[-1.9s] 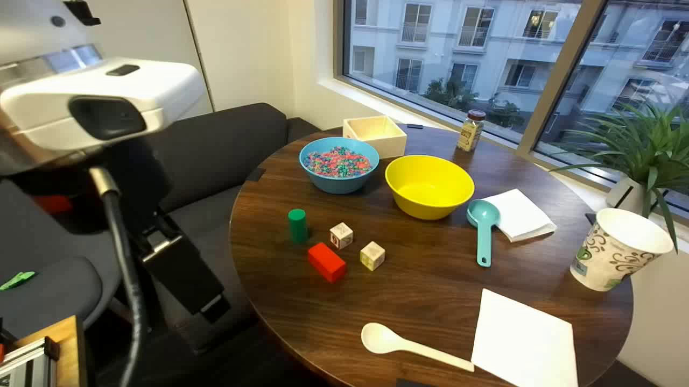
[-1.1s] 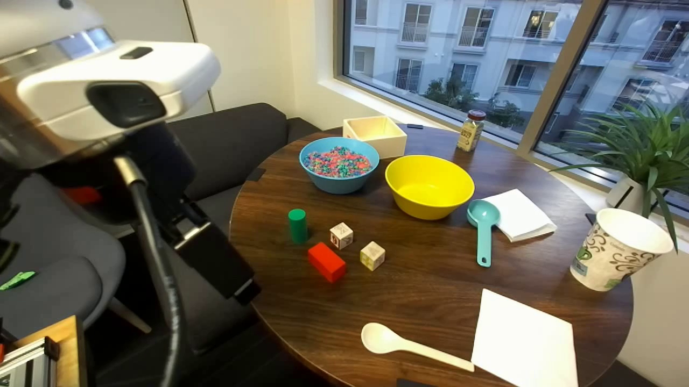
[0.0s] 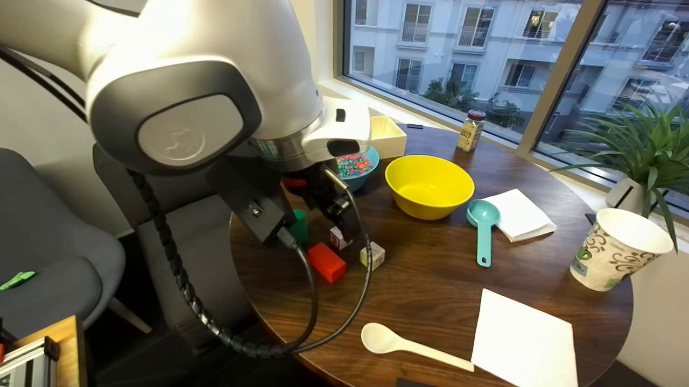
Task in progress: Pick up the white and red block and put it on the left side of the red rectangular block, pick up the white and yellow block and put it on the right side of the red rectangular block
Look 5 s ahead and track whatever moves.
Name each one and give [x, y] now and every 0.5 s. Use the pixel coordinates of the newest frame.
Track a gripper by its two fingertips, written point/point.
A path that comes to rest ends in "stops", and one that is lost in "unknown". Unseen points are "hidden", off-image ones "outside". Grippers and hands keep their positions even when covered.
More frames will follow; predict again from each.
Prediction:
white and red block: [341, 235] [341, 235] [341, 235] [341, 234] [337, 223] [332, 231] [320, 234] [312, 248] stops
gripper: [350, 237]/[315, 209] [357, 239]/[325, 213] [350, 242]/[333, 227] [348, 239]/[336, 229] [344, 225]/[332, 215] [338, 234]/[326, 224] [325, 239]/[312, 227] [318, 252]/[305, 240] [319, 253]/[305, 242] [322, 253]/[309, 241] [324, 250]/[311, 239]

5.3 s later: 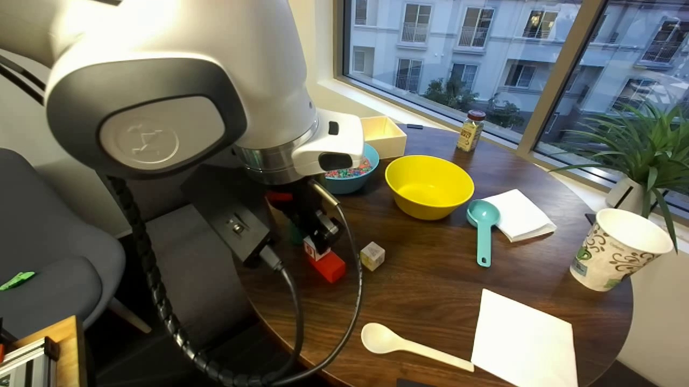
gripper: [323, 250]/[310, 239] [327, 253]/[308, 237] [350, 245]/[312, 215] [375, 248]/[335, 217] [377, 251]/[337, 219] [391, 261]/[350, 230] [397, 265]/[357, 238] [387, 260]/[370, 249] [389, 254]/[374, 245] [388, 243]/[372, 233] [379, 242]/[363, 233]

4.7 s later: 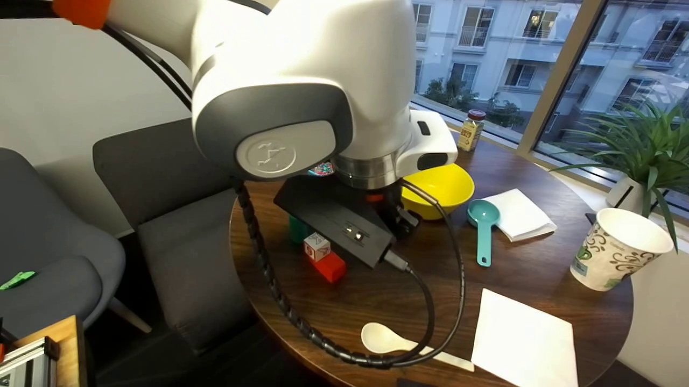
white and yellow block: hidden hidden [349, 248] [341, 255] [337, 260] stops
gripper: [386, 240]/[370, 231] [374, 244]/[358, 235] [363, 250]/[347, 241] [355, 259]/[340, 248] [352, 262]/[337, 252] stops

